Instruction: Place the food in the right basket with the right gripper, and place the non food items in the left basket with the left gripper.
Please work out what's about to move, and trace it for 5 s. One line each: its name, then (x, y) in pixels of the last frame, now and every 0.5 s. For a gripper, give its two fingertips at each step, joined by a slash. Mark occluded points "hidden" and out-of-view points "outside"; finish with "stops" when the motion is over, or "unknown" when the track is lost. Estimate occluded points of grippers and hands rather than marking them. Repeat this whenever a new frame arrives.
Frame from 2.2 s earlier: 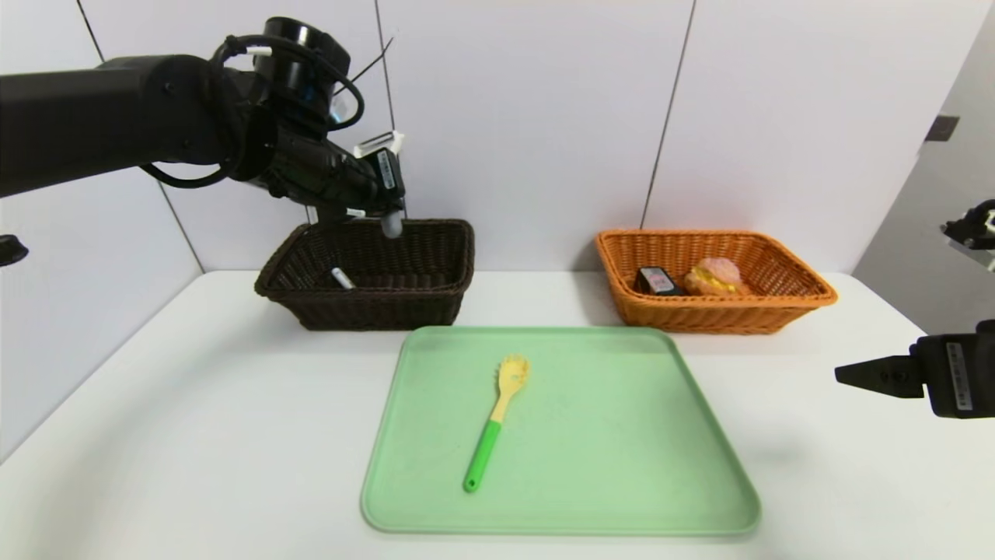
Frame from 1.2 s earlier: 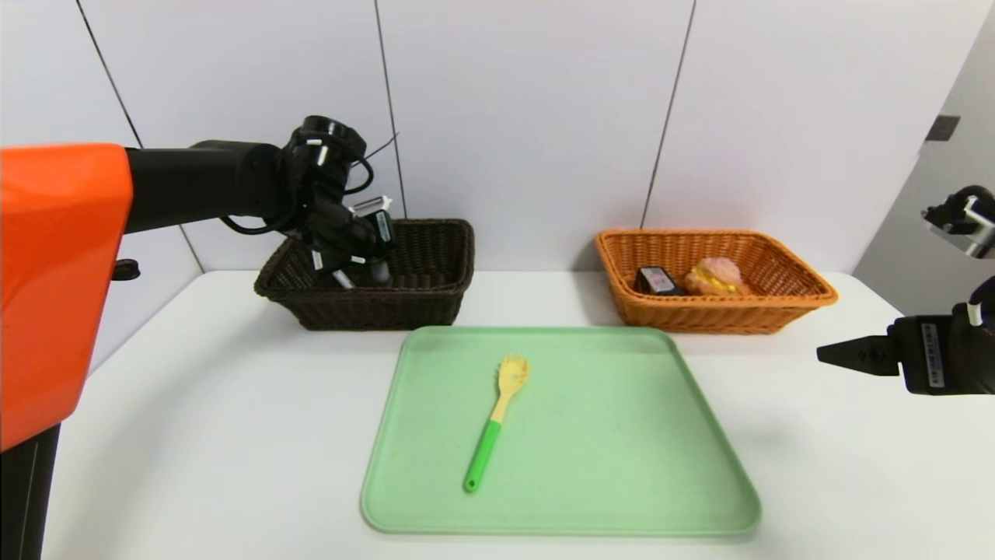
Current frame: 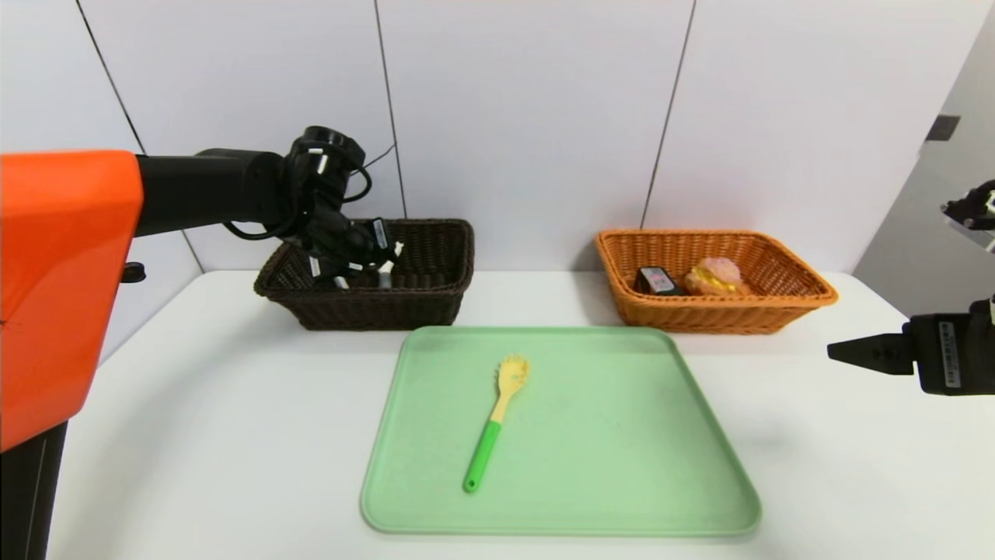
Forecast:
robot's left gripper: (360, 273)/(393, 259) (375, 226)/(430, 205) (418, 288)/(496, 301) (447, 357)/(528, 392) (462, 385)/(535, 428) (467, 391)/(535, 433) (461, 398)/(531, 436) (461, 400)/(530, 437) (461, 404)/(531, 442) (467, 408)/(526, 440) (493, 423)/(497, 426)
robot's right gripper: (846, 357)/(955, 354) (851, 361)/(960, 358) (856, 365)/(967, 362) (859, 368)/(971, 362) (859, 379)/(969, 372) (876, 405)/(985, 396) (880, 416)/(989, 406) stops

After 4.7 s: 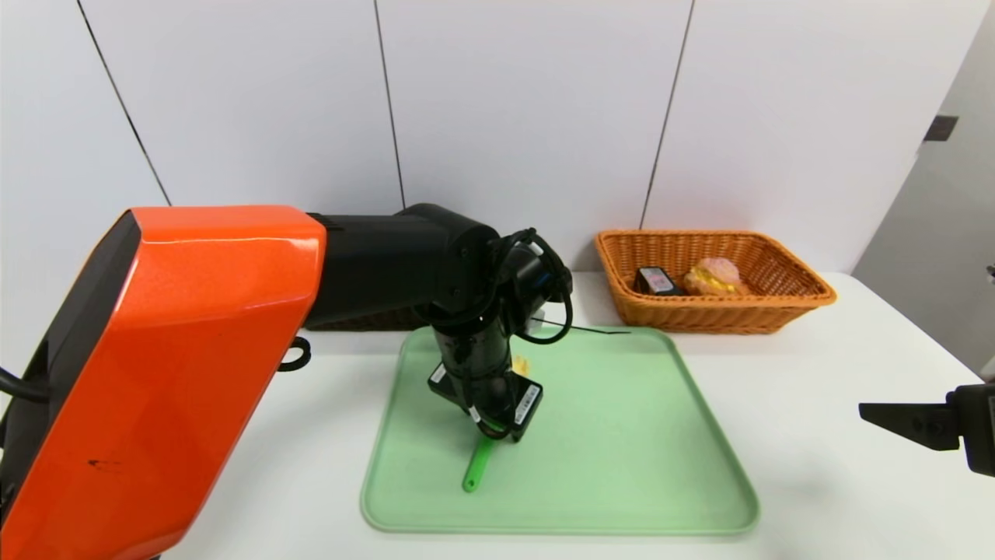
yellow pasta spoon with green handle: (496, 420) (494, 418) (509, 385) (487, 279) (383, 205) (333, 208) (339, 235) (360, 270) (373, 291) stops
robot's left gripper: (474, 412)/(517, 436) (493, 423)/(497, 426) (504, 407)/(509, 409) (520, 281)/(525, 281) (369, 201)/(373, 199) (333, 211)/(336, 209) (350, 245)/(353, 243) (347, 264)/(366, 247) (332, 252)/(371, 220) (285, 204)/(356, 187) (86, 212)/(201, 198)
robot's right gripper: (880, 418)/(988, 408) (883, 418)/(991, 407) (889, 421)/outside (890, 427)/outside (891, 428)/outside (893, 428)/outside (892, 435)/outside (892, 436)/outside (889, 424)/outside (809, 248)/(896, 242) (826, 237)/(932, 223)

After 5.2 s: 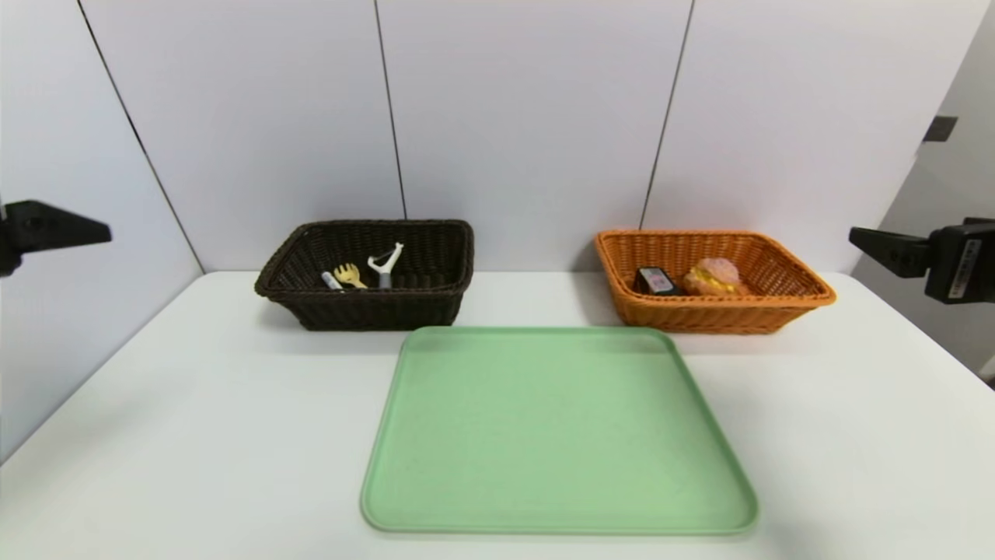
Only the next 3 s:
robot's left gripper: outside/(96, 233) outside outside outside outside outside outside
robot's right gripper: (863, 238)/(976, 227) (978, 298)/outside outside outside outside outside outside

